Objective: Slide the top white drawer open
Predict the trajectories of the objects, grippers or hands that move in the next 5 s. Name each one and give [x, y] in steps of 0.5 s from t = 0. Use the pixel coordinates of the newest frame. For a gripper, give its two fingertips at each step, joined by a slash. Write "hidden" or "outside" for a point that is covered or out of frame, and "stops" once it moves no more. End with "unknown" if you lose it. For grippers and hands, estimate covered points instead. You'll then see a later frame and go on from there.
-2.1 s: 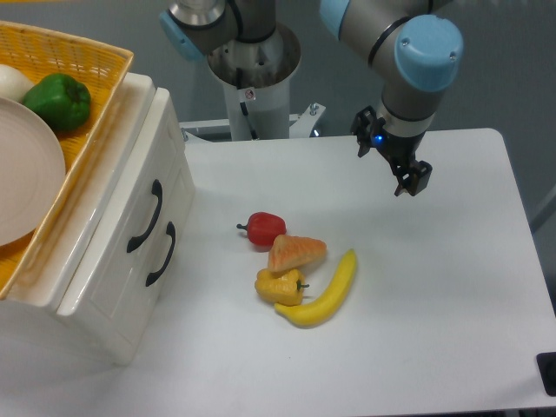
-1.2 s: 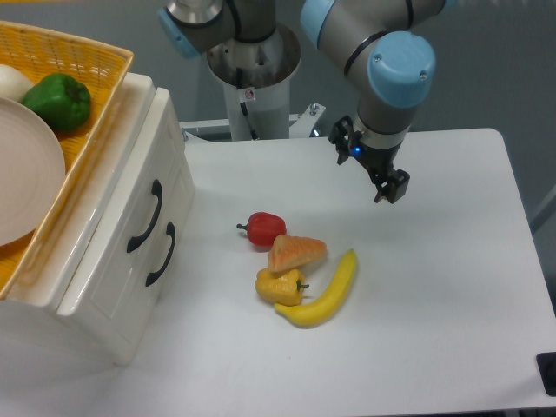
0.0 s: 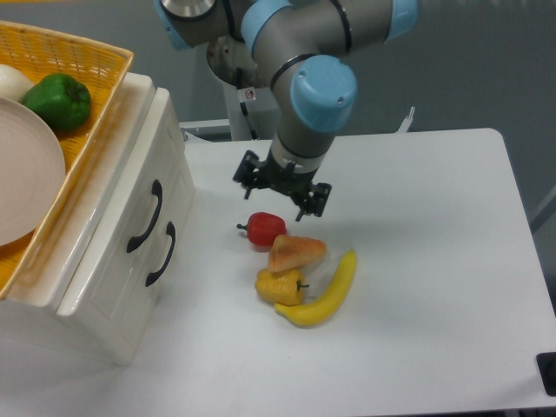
gripper: [294, 215]/[247, 196] [252, 227]/[202, 211] [232, 230]/[182, 217] [218, 232]/[167, 218] [211, 231]/[161, 216] [204, 233]/[154, 216] stops

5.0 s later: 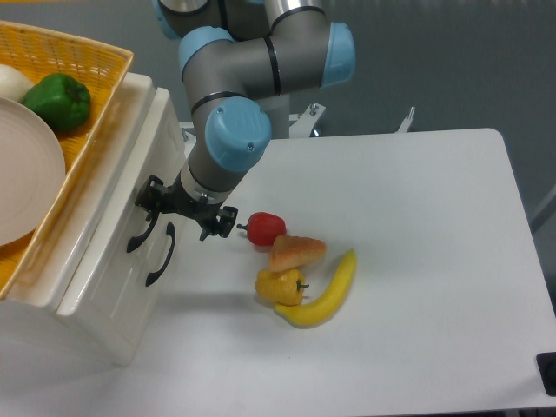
top white drawer: [66, 200] [69, 201] [74, 203] [80, 204] [88, 206] [96, 209] [107, 211] [119, 213] [130, 217] [141, 221] [151, 224]
gripper: [201, 234]/[152, 216] [204, 237]/[156, 219] [209, 238]/[160, 221] [214, 239]/[165, 222] [223, 239]/[174, 224] [230, 243]/[181, 228] [244, 245]/[194, 231] [256, 246]/[207, 232] [267, 251]/[217, 237] [278, 255]/[229, 241] [288, 259]/[238, 245]

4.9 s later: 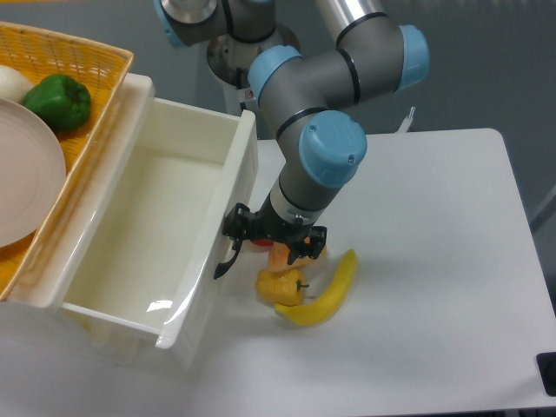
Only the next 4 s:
top white drawer: [150, 223] [154, 225] [164, 226] [172, 227] [173, 227] [170, 227] [166, 226] stops
gripper: [288, 259]/[238, 245] [290, 261]/[239, 248] [303, 260]/[253, 247] [312, 260]/[262, 247] [311, 260]/[261, 248] [303, 261]/[254, 248] [301, 259]/[252, 246] [297, 258]/[248, 244] [307, 258]/[258, 245]

